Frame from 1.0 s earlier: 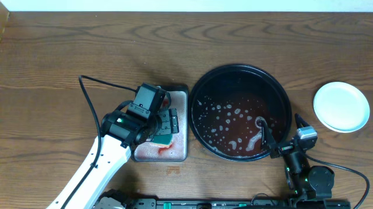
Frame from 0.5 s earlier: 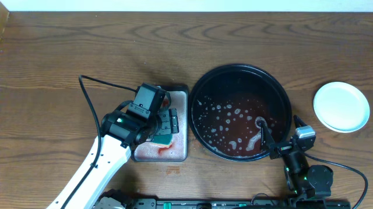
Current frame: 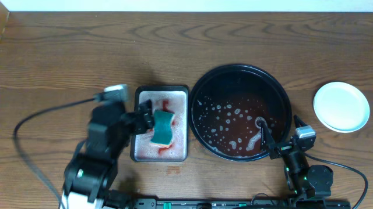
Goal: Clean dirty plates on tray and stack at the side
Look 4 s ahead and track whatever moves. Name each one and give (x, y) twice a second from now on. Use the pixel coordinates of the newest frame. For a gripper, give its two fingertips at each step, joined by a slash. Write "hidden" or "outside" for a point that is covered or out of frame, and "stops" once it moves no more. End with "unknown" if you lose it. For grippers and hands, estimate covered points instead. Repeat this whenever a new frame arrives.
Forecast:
robot's left gripper: (125, 105)/(150, 101) (104, 115)/(129, 113) (108, 117)/(132, 116) stops

